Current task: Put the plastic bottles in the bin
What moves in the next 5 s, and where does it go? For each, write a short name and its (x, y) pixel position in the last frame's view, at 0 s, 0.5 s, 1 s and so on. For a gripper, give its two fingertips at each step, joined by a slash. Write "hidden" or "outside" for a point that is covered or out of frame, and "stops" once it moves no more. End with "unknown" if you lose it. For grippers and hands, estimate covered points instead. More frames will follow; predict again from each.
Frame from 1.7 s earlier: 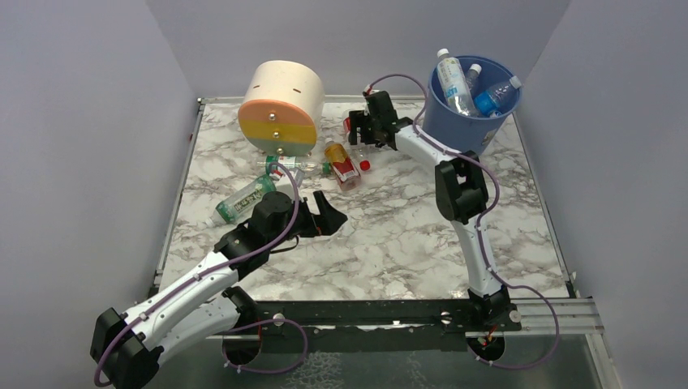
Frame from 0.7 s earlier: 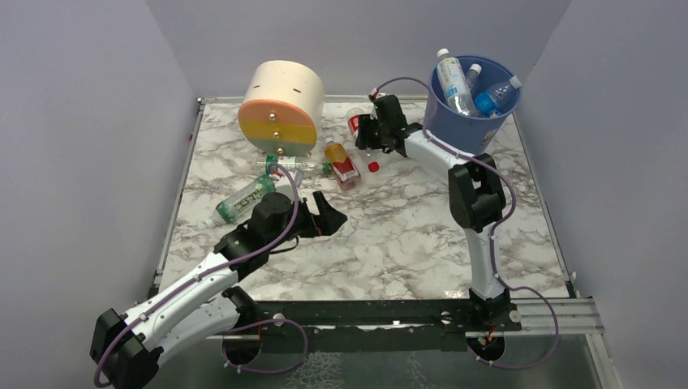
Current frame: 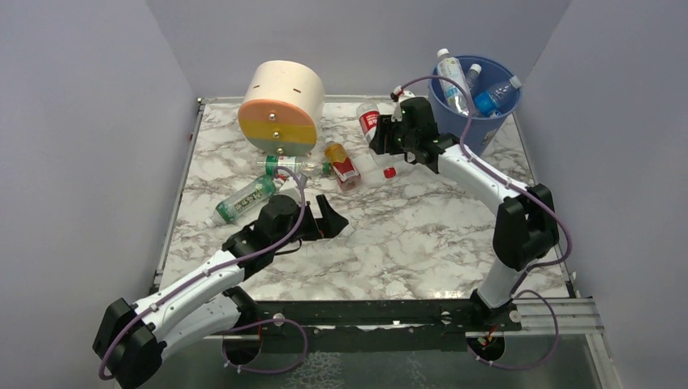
red-label clear bottle: (376, 139) (383, 144) (390, 150) (403, 124) (439, 76) (472, 55) (479, 60) (478, 71) (479, 78) stops
robot's left gripper: (322, 222)/(347, 220) (328, 216)/(354, 215) (334, 204)/(360, 205) (339, 214)/(363, 216) (347, 218)/(368, 222) (347, 219)/(366, 224) (346, 216)/(365, 222) (347, 215)/(366, 221) (340, 211)/(363, 214) (336, 196)/(363, 194) (319, 185)/(346, 179)
robot's right gripper: (371, 144)/(386, 143) (382, 169)/(397, 167) (388, 174)/(403, 171) (390, 128)/(407, 126) (432, 76)/(449, 79) (466, 59)/(481, 66) (470, 60)/(487, 71) (473, 67)/(493, 79) (480, 65)/(505, 80) (440, 78)/(467, 86) (390, 116)/(417, 116)

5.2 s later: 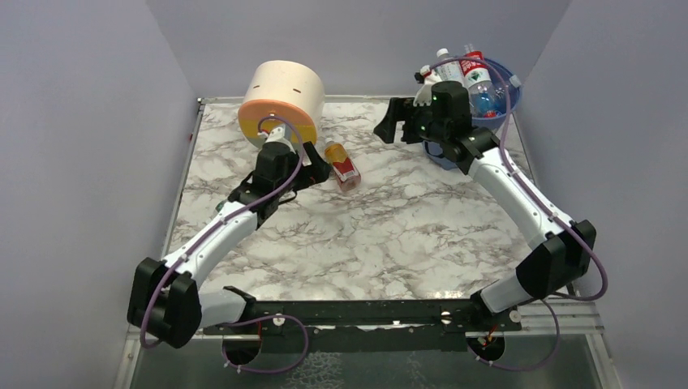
amber tea bottle: (341, 164) (341, 164) (341, 164) (341, 164) (341, 164) (341, 164) (341, 164) (344, 161) (349, 155) (354, 149) (368, 131)
robot's left gripper: (304, 175)/(330, 167) (288, 178)/(314, 170) (288, 193)/(313, 186) (289, 195)/(314, 188) (289, 195)/(314, 188) (289, 195)/(314, 188) (289, 195)/(314, 188) (290, 196)/(314, 189) (290, 196)/(315, 189) (293, 198)/(317, 192) (298, 200)/(322, 194)
robot's right gripper: (376, 129)/(403, 127) (350, 161)/(374, 155) (340, 166)/(364, 158) (338, 173)/(361, 164) (334, 176)/(357, 166) (334, 176)/(356, 167) (336, 178)/(354, 170) (339, 176)/(356, 169) (344, 170)/(362, 163) (350, 165)/(369, 158) (362, 151)/(383, 144)

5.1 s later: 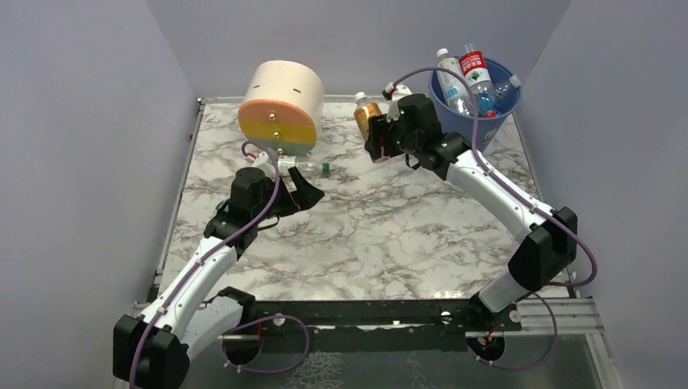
amber tea bottle: (372, 127) (407, 83) (449, 68) (488, 56) (491, 62) (494, 69) (494, 75) stops
robot's right gripper: (368, 145)/(389, 138) (399, 102)/(422, 99) (443, 70)/(465, 73) (475, 70)/(495, 78) (485, 70)/(503, 81) (482, 82)/(499, 92) (481, 81)/(502, 93) (483, 80)/(508, 95) (486, 81)/(513, 96) (493, 76)/(521, 91) (500, 87)/(511, 94)

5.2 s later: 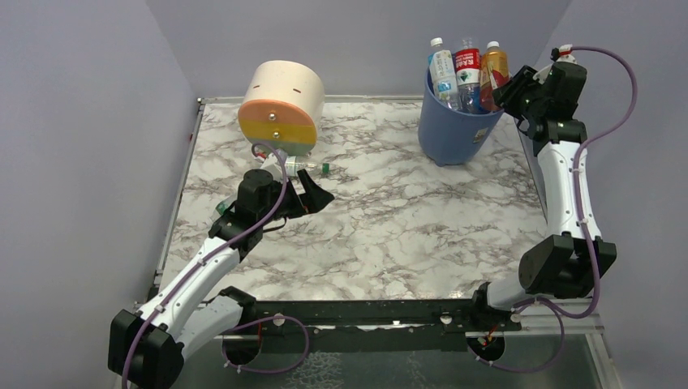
robot's left gripper: (310, 201)/(333, 195) (311, 201)/(334, 196) (312, 202)/(335, 197) (312, 202)/(335, 197) (312, 202)/(335, 198) (313, 203)/(337, 198) (316, 189)/(341, 182) (302, 183)/(329, 175) (265, 174)/(291, 160) (248, 184)/(272, 167) (248, 187)/(271, 170)
robot's right gripper: (494, 92)/(505, 98) (487, 100)/(498, 106) (497, 89)/(502, 92) (494, 80)/(503, 85) (487, 92)/(496, 98) (486, 79)/(510, 92) (455, 103)/(477, 113) (399, 129)/(421, 130) (345, 151)/(365, 143) (322, 157)/(341, 144) (315, 166)/(331, 153)

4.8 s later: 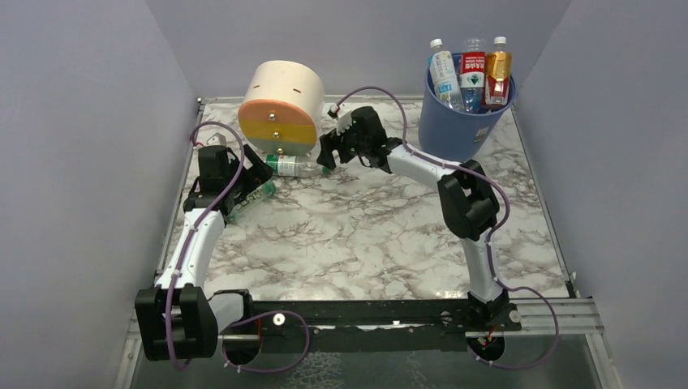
clear bottle with green cap: (295, 167) (294, 167) (294, 167) (294, 167) (293, 168) (292, 168) (292, 168) (292, 168) (290, 168) (317, 184) (336, 197)
robot's left gripper: (248, 186)/(271, 169) (249, 187)/(272, 171) (250, 189)/(273, 173) (250, 191)/(273, 174) (252, 190)/(275, 174) (254, 192)/(276, 176) (256, 194)/(278, 179) stops
robot's right gripper: (317, 162)/(334, 149) (312, 175)/(327, 163) (315, 180)/(326, 170) (319, 182)/(325, 175) (323, 185)/(337, 172) (311, 168)/(326, 154) (316, 183)/(325, 174) (318, 182)/(324, 176) (317, 181)/(321, 176) (343, 201)/(349, 195) (362, 217)/(369, 213)

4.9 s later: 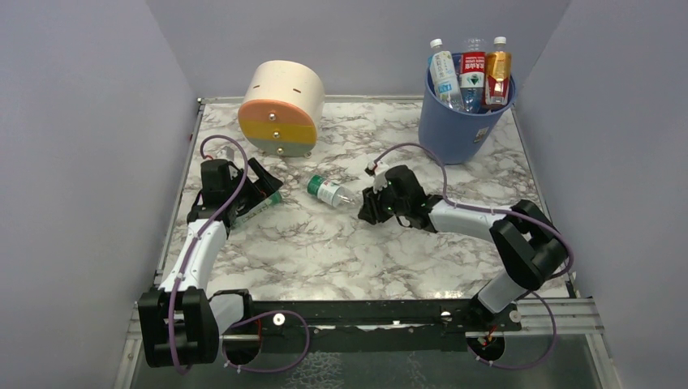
clear bottle with green cap: (334, 196) (343, 205) (335, 208) (335, 208) (339, 205) (340, 204) (340, 194) (349, 172) (373, 132) (404, 82) (439, 59)
robot's left gripper: (259, 197)/(281, 182) (260, 196)/(281, 181) (261, 195)/(282, 180) (261, 194)/(282, 179) (261, 194)/(282, 180) (262, 196)/(283, 181) (262, 196)/(283, 181) (265, 199)/(286, 184) (277, 203)/(294, 190) (284, 204)/(302, 193) (286, 204)/(304, 192)
robot's right gripper: (360, 215)/(366, 210) (367, 223)/(382, 217) (350, 202)/(373, 193) (318, 206)/(338, 191) (314, 201)/(333, 187) (315, 199)/(329, 188) (313, 186)/(328, 175) (316, 160)/(332, 150) (341, 103)/(358, 96) (385, 54)/(404, 50) (436, 24)/(456, 23)

